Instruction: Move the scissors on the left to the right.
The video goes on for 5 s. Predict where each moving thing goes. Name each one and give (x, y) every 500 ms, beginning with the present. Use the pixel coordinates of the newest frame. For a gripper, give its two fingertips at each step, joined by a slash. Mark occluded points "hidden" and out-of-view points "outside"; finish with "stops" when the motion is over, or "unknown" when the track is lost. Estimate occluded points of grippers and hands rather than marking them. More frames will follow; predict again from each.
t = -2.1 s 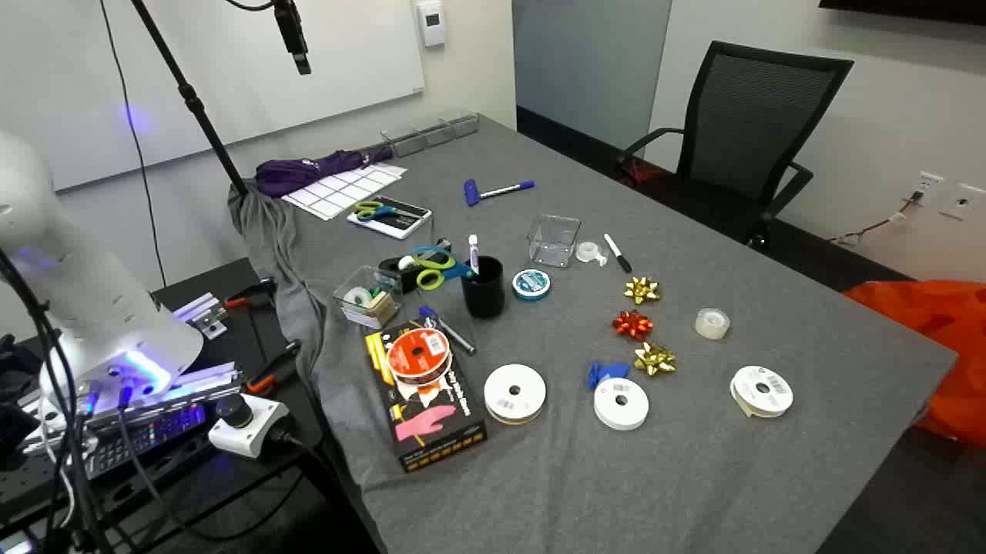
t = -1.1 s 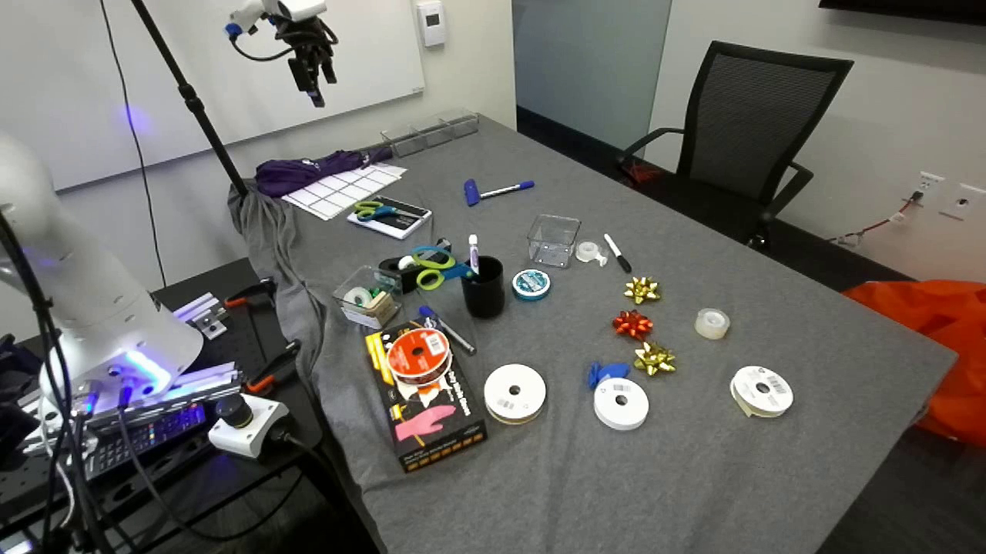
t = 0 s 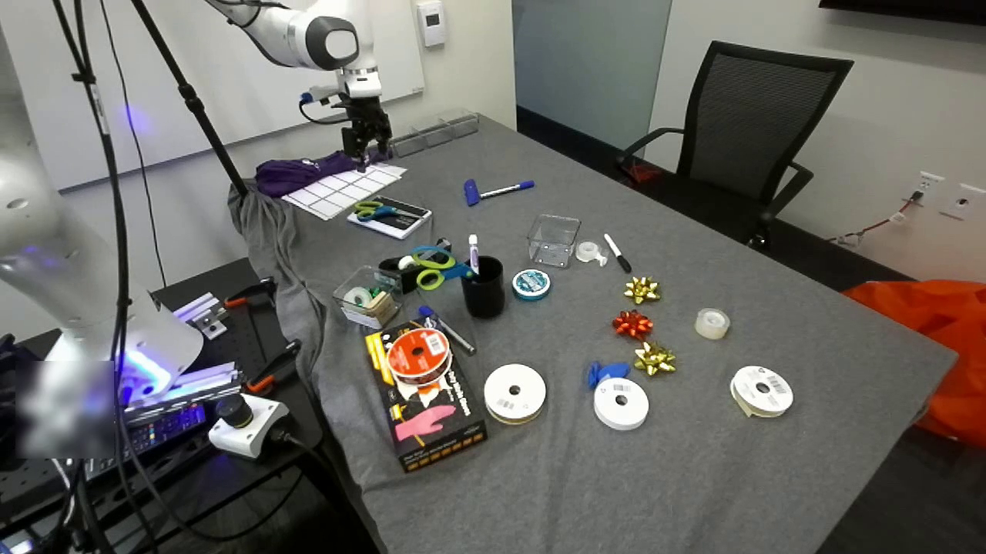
gripper: (364, 170)/(384, 158) (369, 169)/(386, 154) (380, 187)/(393, 169) (377, 205)/(387, 185) (381, 216)/(392, 197) (386, 218)/(395, 205) (390, 212)/(395, 207) (391, 211)/(396, 205) (398, 191)/(403, 185) (394, 197)/(402, 188) (391, 213)/(402, 196)

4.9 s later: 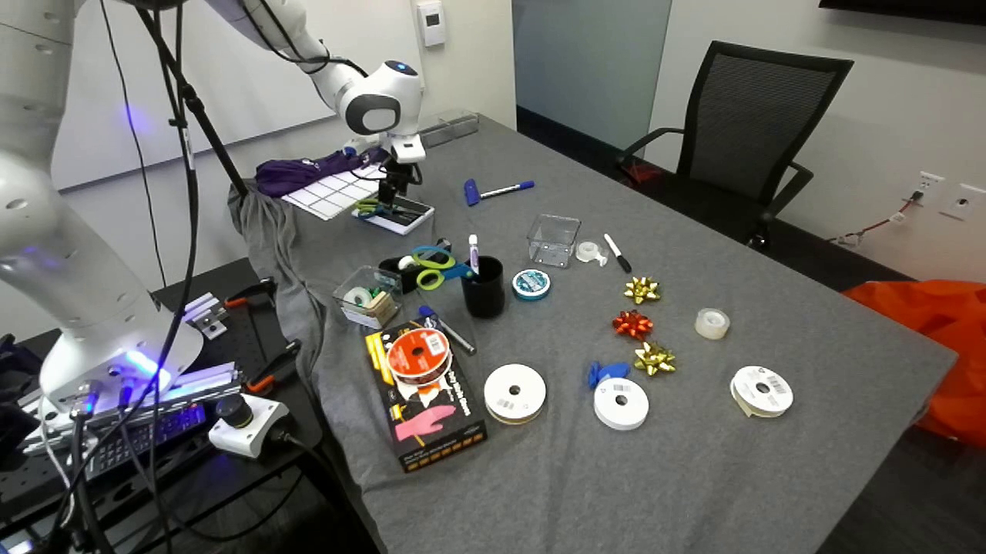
green and blue scissors: (382, 209) (383, 209) (382, 209) (381, 209) (380, 209) (380, 202) (387, 177) (402, 157) (421, 152) (440, 146) (465, 146)
gripper: (390, 212)/(402, 195) (393, 219)/(402, 203) (397, 214)/(401, 205) (398, 210)/(400, 207) (398, 210)/(400, 207) (397, 208)/(400, 204) (402, 182)/(406, 178) (416, 160)/(420, 156) (415, 160)/(419, 157) (448, 152)/(452, 149) (486, 147)/(491, 143)

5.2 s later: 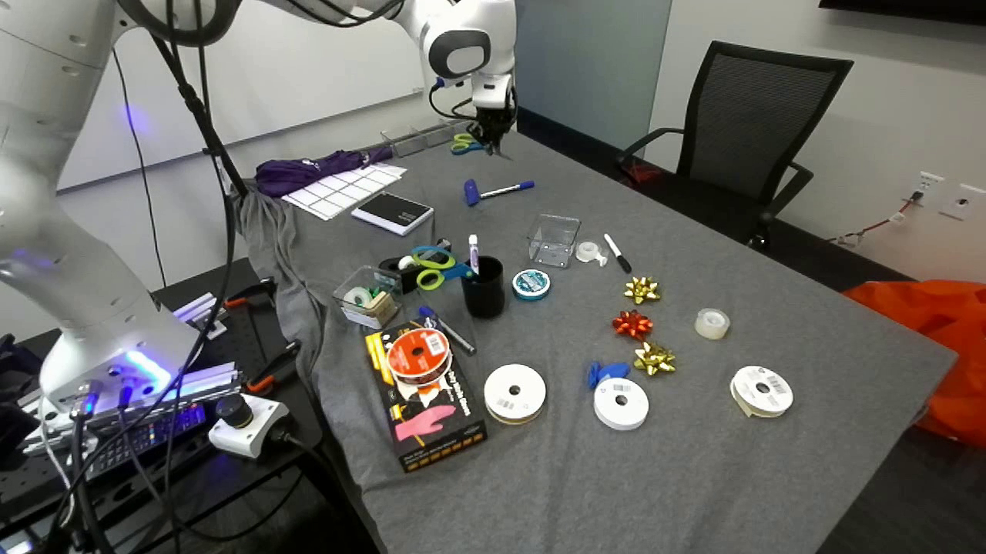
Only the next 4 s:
green and blue scissors: (476, 146) (474, 166) (477, 176) (485, 196) (486, 211) (482, 220) (479, 231) stops
gripper: (491, 153)/(496, 150) (489, 173)/(494, 170) (490, 175)/(494, 172) (506, 204)/(510, 200) (503, 218)/(507, 215) (498, 225)/(503, 222) (493, 239)/(499, 234) (492, 241)/(507, 226) (497, 231)/(516, 211)

